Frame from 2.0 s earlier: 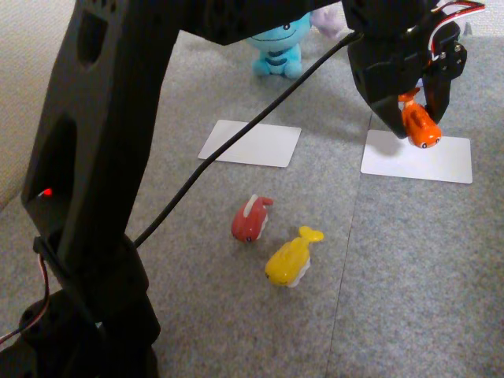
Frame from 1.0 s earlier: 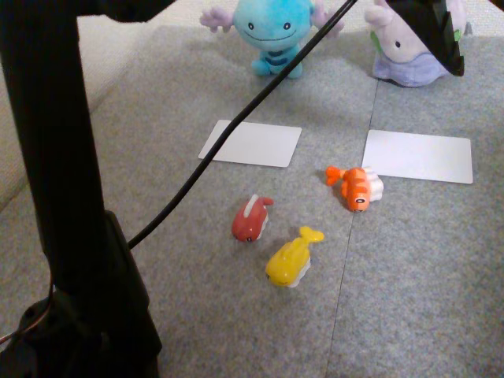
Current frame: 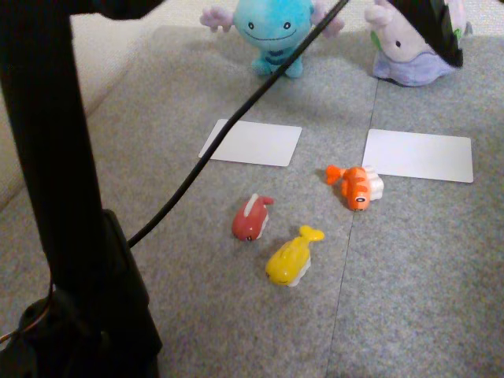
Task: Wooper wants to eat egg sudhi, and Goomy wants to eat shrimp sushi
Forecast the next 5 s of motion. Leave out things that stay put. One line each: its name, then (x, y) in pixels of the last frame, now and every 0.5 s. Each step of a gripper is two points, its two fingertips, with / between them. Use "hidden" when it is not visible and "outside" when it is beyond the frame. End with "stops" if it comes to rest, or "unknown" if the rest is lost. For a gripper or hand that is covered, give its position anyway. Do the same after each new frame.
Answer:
yellow egg sushi fish toy: (292, 258) (292, 258) (292, 258) (292, 258) (292, 258) (292, 258) (292, 259) (291, 260) (264, 199) (230, 122) (228, 115)
gripper: (462, 62)/outside outside outside outside (229, 170)/(294, 172) (247, 240)/(309, 243) (257, 259)/(289, 261) (258, 287)/(282, 290) (247, 281)/(249, 281) (218, 142)/(221, 141) (225, 102)/(227, 102)

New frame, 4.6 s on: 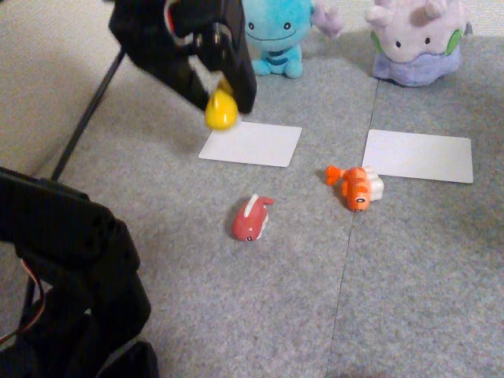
orange shrimp sushi fish toy: (357, 187) (357, 187) (357, 187) (357, 187) (357, 187) (357, 187) (357, 187) (357, 187) (357, 187) (356, 188) (365, 163)
yellow egg sushi fish toy: (223, 106) (229, 117) (236, 128) (239, 135) stops
gripper: (214, 113)/(217, 112) (234, 105)/(235, 105) (241, 144)/(243, 144) (218, 143)/(238, 143) (252, 72)/(289, 70) (325, 140)/(384, 127) (328, 205)/(383, 201) (321, 196)/(373, 192) (328, 205)/(379, 201) (336, 203)/(348, 201) (348, 187)/(360, 186)

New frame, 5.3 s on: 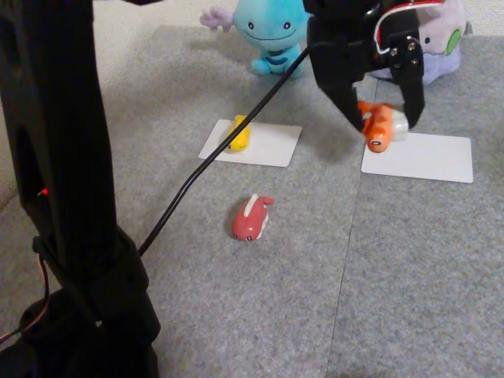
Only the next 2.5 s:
orange shrimp sushi fish toy: (382, 125) (408, 100) (413, 110) (412, 134) (411, 143) (410, 148)
gripper: (370, 131)/(383, 129) (405, 93)/(418, 91) (406, 117)/(419, 115) (405, 143)/(417, 141) (406, 143)/(418, 141) (404, 151)/(416, 149)

